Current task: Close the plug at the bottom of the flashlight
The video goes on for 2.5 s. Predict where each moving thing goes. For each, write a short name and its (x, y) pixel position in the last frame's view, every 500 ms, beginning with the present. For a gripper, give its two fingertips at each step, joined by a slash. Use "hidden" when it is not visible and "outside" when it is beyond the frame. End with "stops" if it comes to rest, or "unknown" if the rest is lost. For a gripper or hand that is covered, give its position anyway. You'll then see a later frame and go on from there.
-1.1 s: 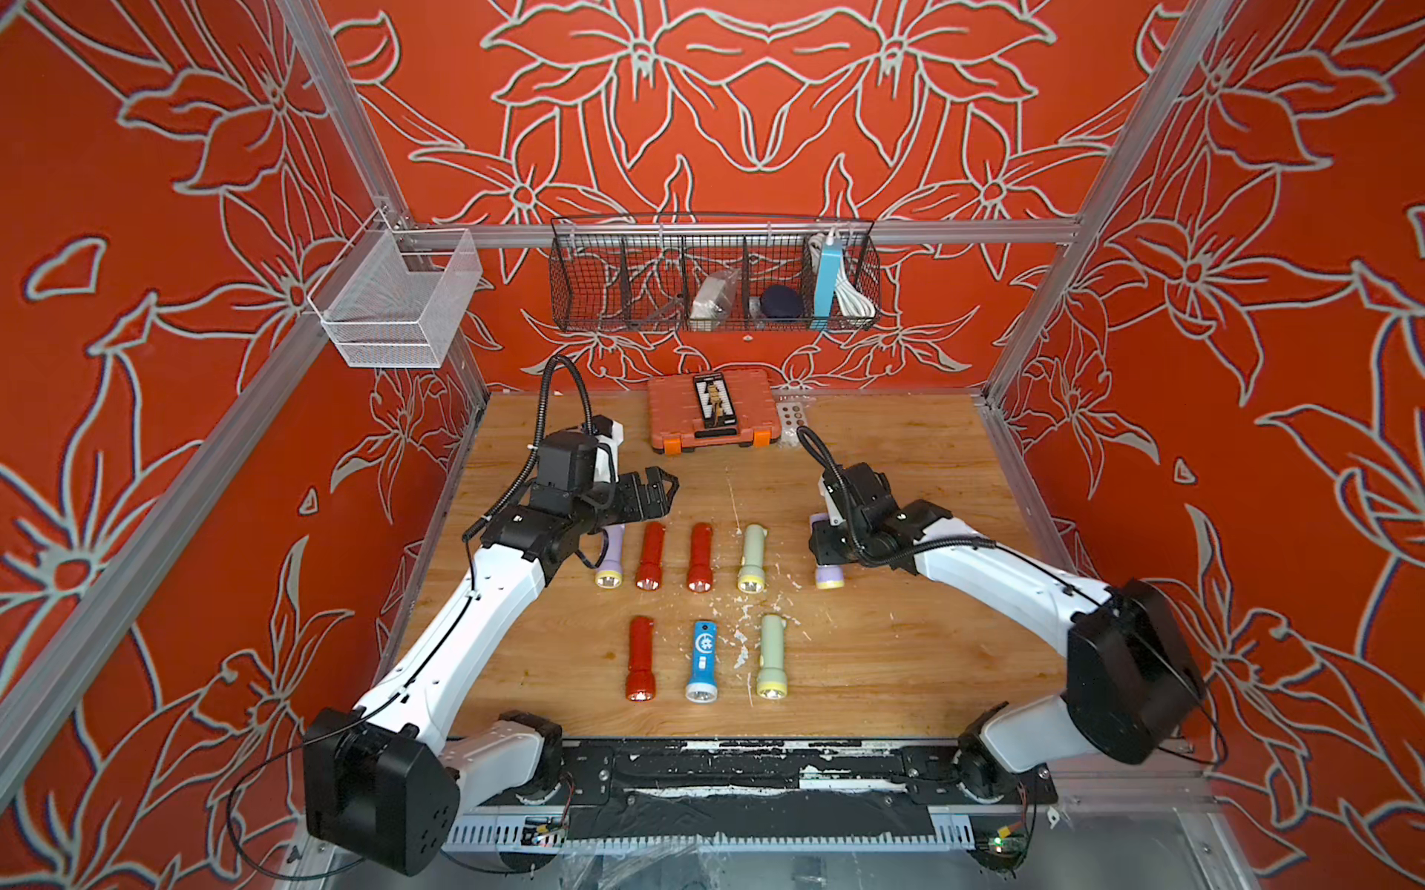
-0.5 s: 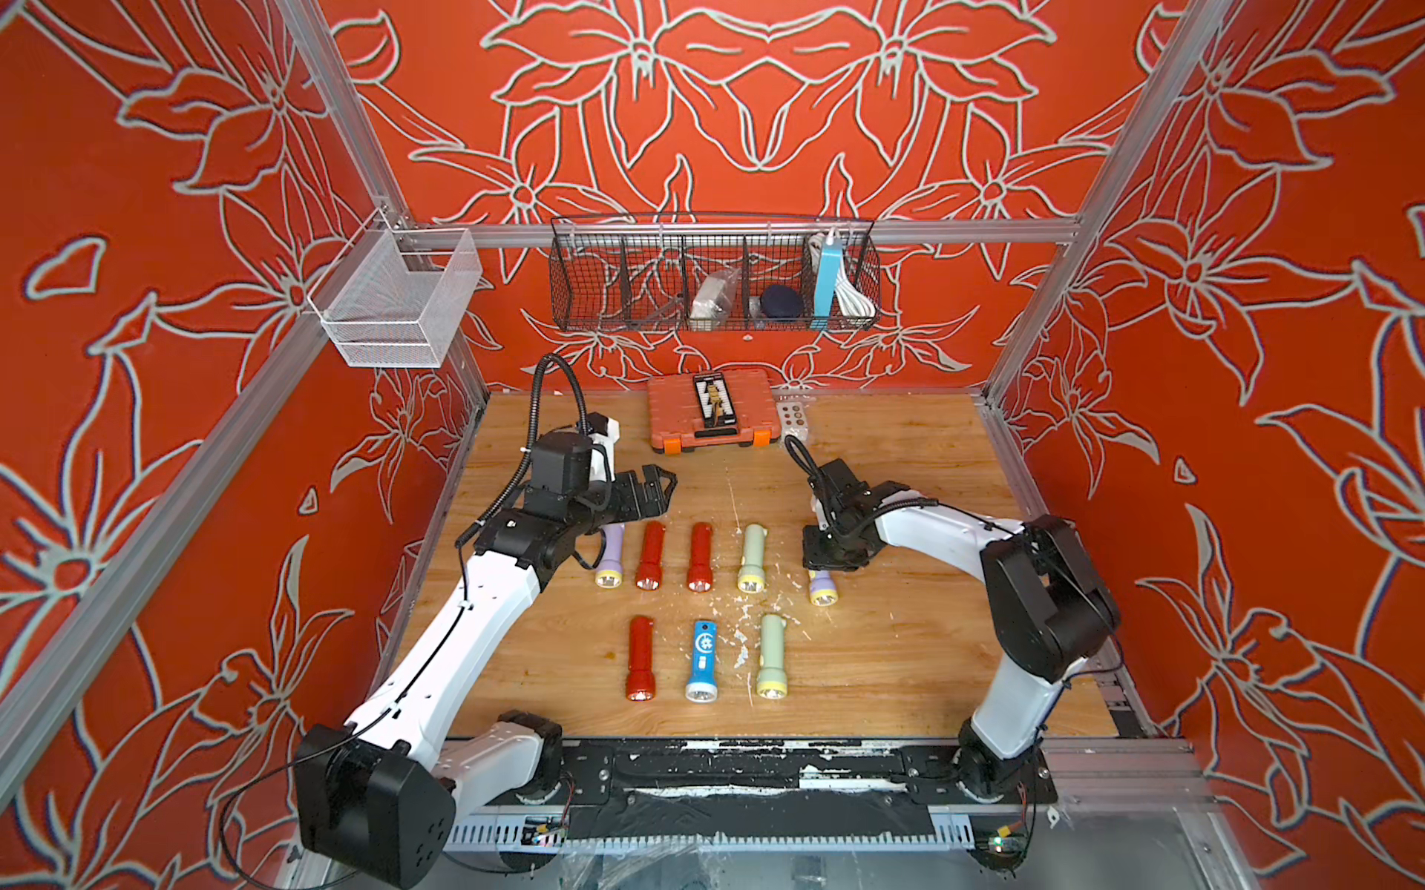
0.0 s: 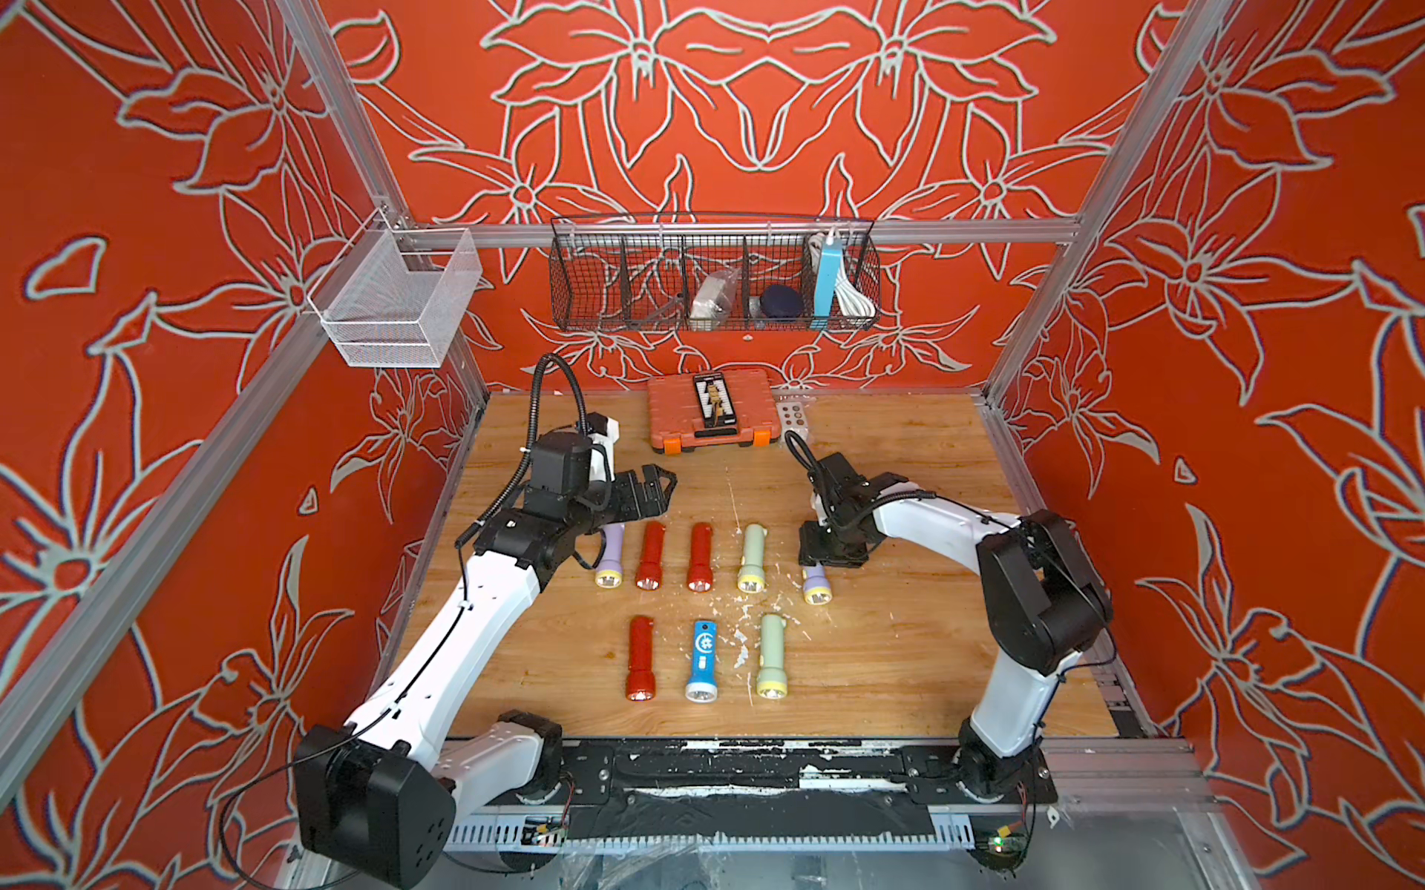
robot's left gripper: (624, 487)/(673, 479) (618, 493)/(669, 484) (592, 499)/(647, 495) (537, 516)/(593, 508) (550, 516)/(604, 513) (551, 534)/(603, 530)
robot's right gripper: (800, 562)/(829, 563) (837, 500)/(877, 499) (913, 535)/(962, 535) (924, 515)/(971, 518) (922, 522)/(979, 527) (922, 522)/(979, 527)

